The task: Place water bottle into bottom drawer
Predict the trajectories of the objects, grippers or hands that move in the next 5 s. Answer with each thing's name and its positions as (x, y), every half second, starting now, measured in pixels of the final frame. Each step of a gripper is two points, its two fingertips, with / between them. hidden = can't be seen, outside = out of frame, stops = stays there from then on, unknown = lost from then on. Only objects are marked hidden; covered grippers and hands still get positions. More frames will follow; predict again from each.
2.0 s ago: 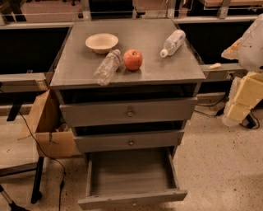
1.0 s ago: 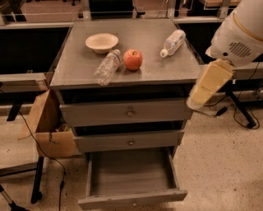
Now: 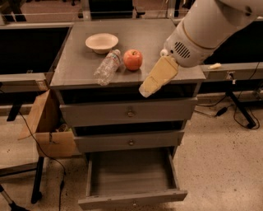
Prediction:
robot gripper with yellow fingers: (143, 94)/(173, 52) (141, 92)/(174, 52) (138, 83)/(179, 52) (119, 62)/(175, 52) (106, 50)/(164, 52) (99, 44)/(159, 54) (99, 44)/(157, 55) (87, 51)/(146, 69) (84, 53)/(142, 73) (83, 52)/(140, 73) (78, 49)/(133, 71)

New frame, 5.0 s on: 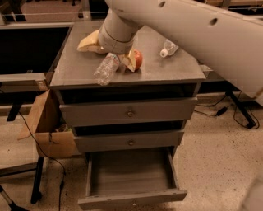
clear water bottle with red-striped label: (108, 67) (108, 67) (108, 67) (108, 68) (107, 68) (108, 66) (105, 63) (110, 58) (122, 63) (134, 81) (142, 110)
robot gripper with yellow fingers: (78, 49)/(133, 71) (76, 53)/(128, 70) (80, 58)/(127, 72) (87, 65)/(128, 75) (94, 72)/(128, 79) (98, 70)/(120, 76) (95, 68)/(114, 73) (97, 61)/(120, 68) (110, 68)/(134, 74) (124, 87)/(147, 89) (136, 118)/(153, 111)

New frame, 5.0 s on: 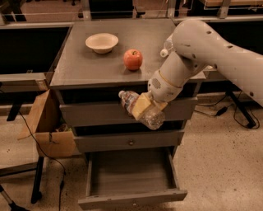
clear water bottle with red-striped label: (142, 110) (142, 110) (135, 118) (125, 129) (117, 140) (119, 141) (122, 145) (123, 149) (124, 153) (125, 156) (126, 159)
robot gripper with yellow fingers: (136, 118)/(153, 111) (135, 118)/(153, 111) (131, 128)/(145, 119) (125, 141)/(135, 129) (120, 153)/(128, 139) (122, 153)/(129, 140) (124, 155)/(130, 144) (126, 158)/(131, 148) (127, 161)/(132, 151) (129, 164)/(134, 154) (130, 167)/(135, 157)

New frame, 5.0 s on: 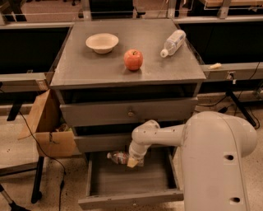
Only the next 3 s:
clear water bottle with red-striped label: (126, 159) (133, 165) (134, 167) (135, 171) (135, 174) (135, 176) (135, 178)
robot gripper with yellow fingers: (130, 167)/(135, 157) (137, 172)/(142, 163) (138, 175)/(142, 166) (139, 178)/(142, 168) (139, 181)/(142, 169) (138, 183)/(141, 168) (138, 186)/(140, 168)

